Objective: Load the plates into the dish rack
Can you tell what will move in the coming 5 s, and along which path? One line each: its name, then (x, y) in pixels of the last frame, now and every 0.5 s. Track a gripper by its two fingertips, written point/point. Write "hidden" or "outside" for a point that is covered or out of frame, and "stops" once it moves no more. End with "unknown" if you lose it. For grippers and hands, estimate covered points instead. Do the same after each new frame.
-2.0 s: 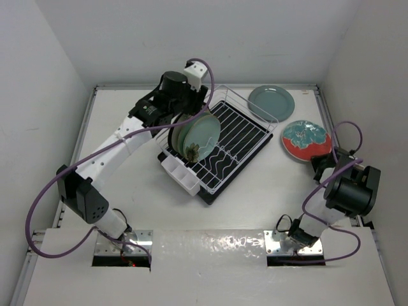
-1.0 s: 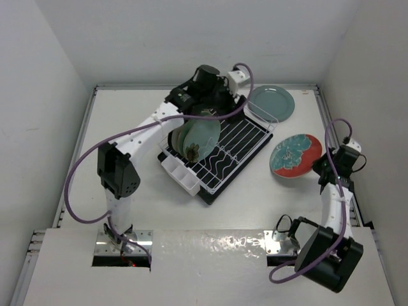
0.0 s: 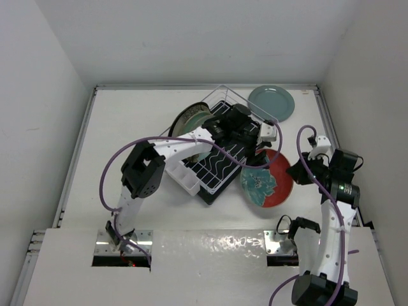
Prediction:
red and teal floral plate: (266, 178) (266, 183) (272, 169) (254, 138) (216, 122) (208, 136) (208, 142) stops
robot's left gripper: (272, 148)/(269, 168) (270, 154)/(267, 169) (268, 160)/(268, 162) (248, 125)/(250, 127) (196, 105)/(198, 107) (196, 124)/(198, 125) (197, 136)/(200, 138) (193, 117)/(206, 127) (150, 86)/(172, 93) (160, 77)/(180, 83) (164, 64)/(184, 71)
robot's right gripper: (288, 169)/(289, 169) (283, 165)/(284, 164) (285, 155)/(295, 152) (319, 132)/(342, 138) (314, 137)/(335, 144) (316, 139)/(338, 146) (312, 144)/(331, 152) (300, 147)/(315, 156) (297, 127)/(306, 137) (295, 109)/(300, 117) (287, 103)/(289, 108)

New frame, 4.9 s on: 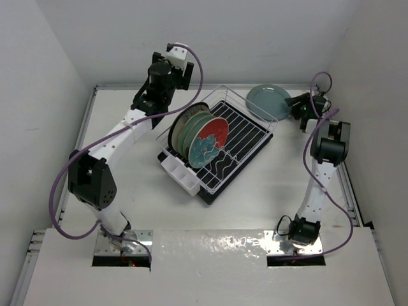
plain blue-grey plate: (269, 103) (271, 106) (301, 127) (302, 142) (293, 159) (278, 173) (269, 179) (272, 176) (271, 162) (249, 121) (216, 126)
robot's left gripper: (164, 65)/(185, 71) (161, 64)/(182, 70) (169, 53)/(190, 62) (188, 53)/(206, 67) (241, 104)/(249, 129) (263, 139)/(260, 165) (268, 143)/(265, 168) (271, 159)/(271, 163) (267, 153)/(268, 156) (246, 117)/(249, 120) (208, 121)/(211, 123)
robot's right gripper: (286, 101)/(290, 108) (292, 111)/(293, 111) (320, 121)/(321, 121) (323, 133)/(324, 134) (311, 148)/(312, 148) (292, 160)/(293, 160) (279, 164)/(280, 163) (277, 153)/(278, 153) (302, 140)/(320, 139) (334, 126)/(357, 133) (325, 132)/(347, 139)

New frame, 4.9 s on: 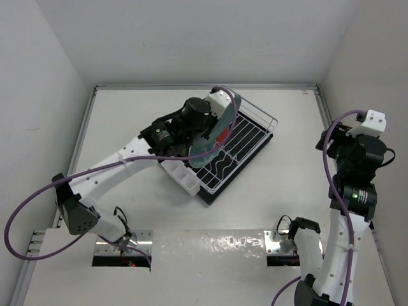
plain blue-grey plate: (217, 125) (215, 134) (216, 136) (218, 137) (218, 135) (215, 136) (214, 142) (213, 145) stops
robot's left gripper: (209, 116)/(212, 118) (208, 128)/(210, 131) (214, 108)/(217, 111) (213, 129)/(216, 132) (213, 126)/(216, 129) (209, 128)/(211, 131) (206, 140)/(209, 142) (212, 130)/(219, 136) (210, 76)/(229, 91) (114, 76)/(134, 76) (84, 148)/(104, 142)
robot's right gripper: (326, 132)/(348, 138) (323, 136)/(345, 143) (319, 137)/(340, 142) (319, 137)/(341, 143) (319, 138)/(341, 143) (318, 139)/(340, 144) (317, 141)/(339, 146) (315, 142)/(337, 146) (308, 142)/(329, 148) (303, 143)/(324, 155) (309, 151)/(327, 167)

